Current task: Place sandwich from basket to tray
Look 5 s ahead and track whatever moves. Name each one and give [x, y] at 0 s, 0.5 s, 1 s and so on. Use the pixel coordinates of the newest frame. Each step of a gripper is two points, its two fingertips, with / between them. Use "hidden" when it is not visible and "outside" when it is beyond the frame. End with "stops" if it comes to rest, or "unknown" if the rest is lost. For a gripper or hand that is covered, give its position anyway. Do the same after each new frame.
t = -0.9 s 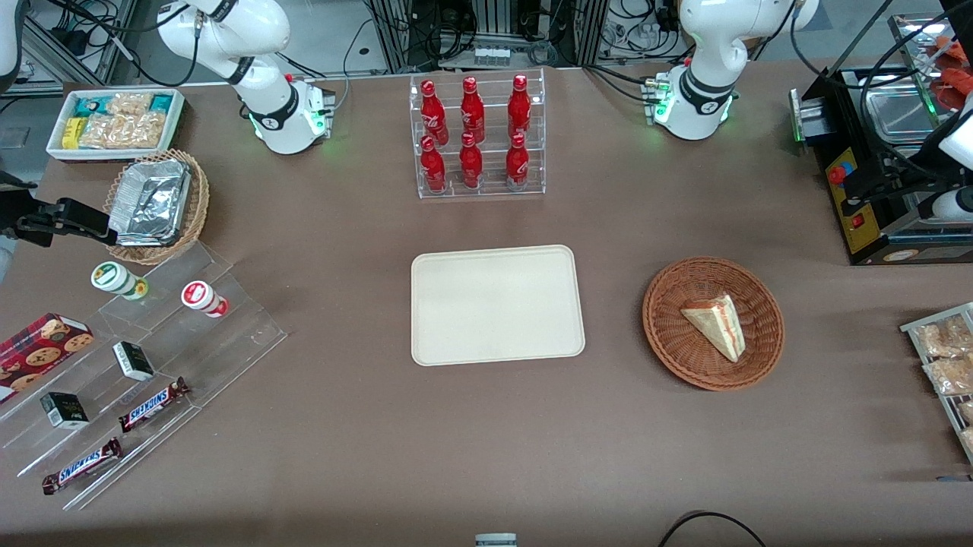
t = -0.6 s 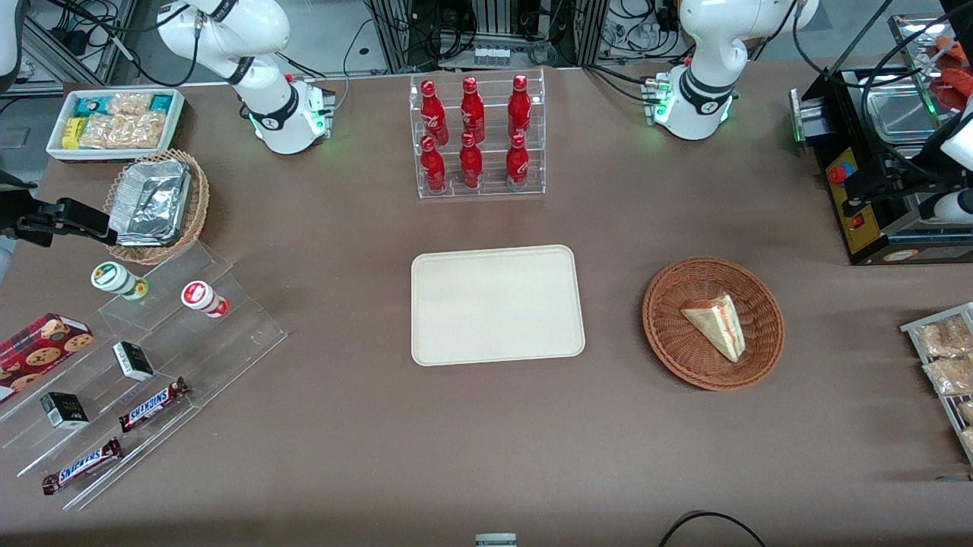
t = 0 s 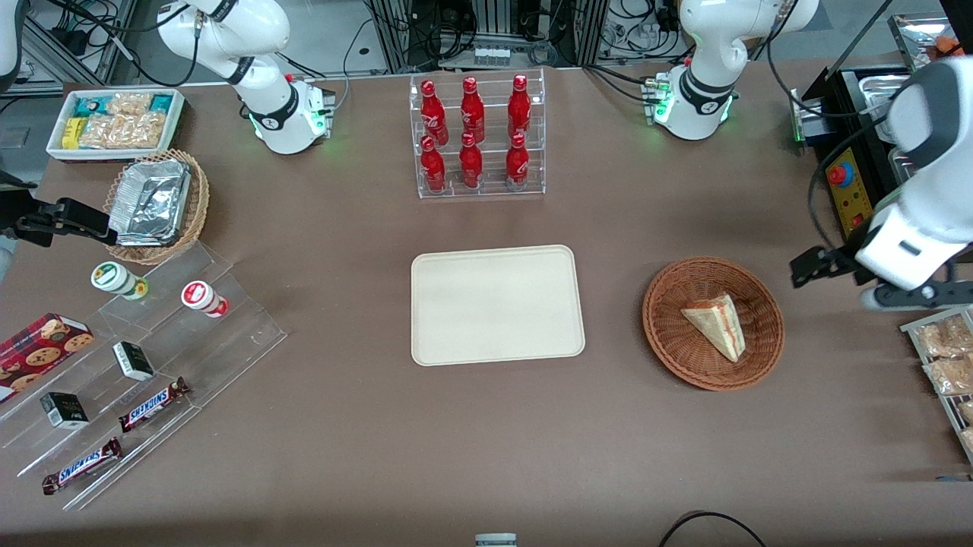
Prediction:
triangular sandwich: [718, 325] [718, 325] [718, 325] [718, 325] [669, 321] [609, 315] [548, 310] [521, 314] [496, 317] stops
gripper: [796, 283]/[853, 280] [740, 311]/[778, 290] [710, 312]/[744, 290] [698, 320]/[726, 302] [714, 311]/[726, 303] [652, 278]/[662, 274] [538, 283]/[547, 281] [492, 300]/[500, 300] [490, 300]/[503, 299] [471, 294]/[512, 292] [540, 292]/[590, 278]

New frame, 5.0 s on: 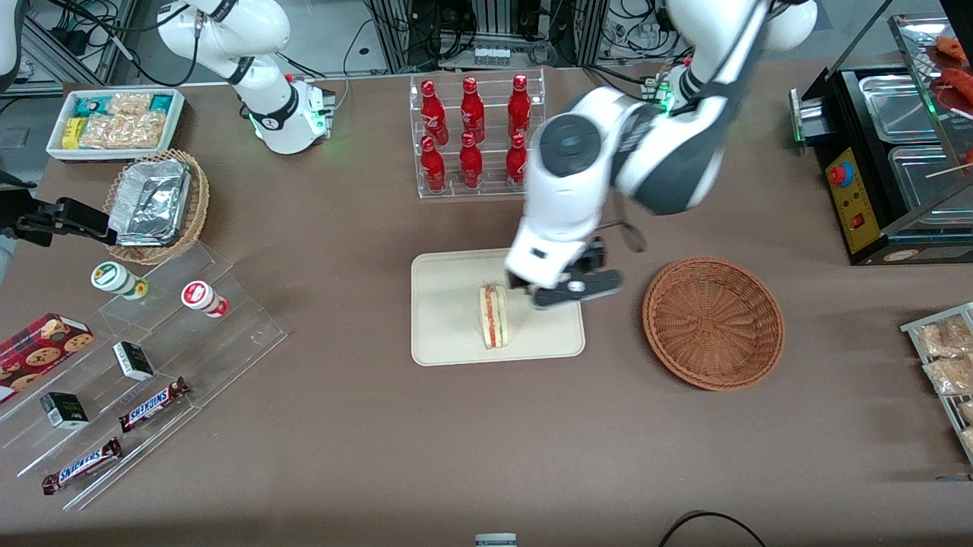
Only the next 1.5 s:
gripper: [529, 291]/[579, 278] [686, 260]/[742, 246] [790, 214]/[851, 206] [826, 225]/[889, 219]

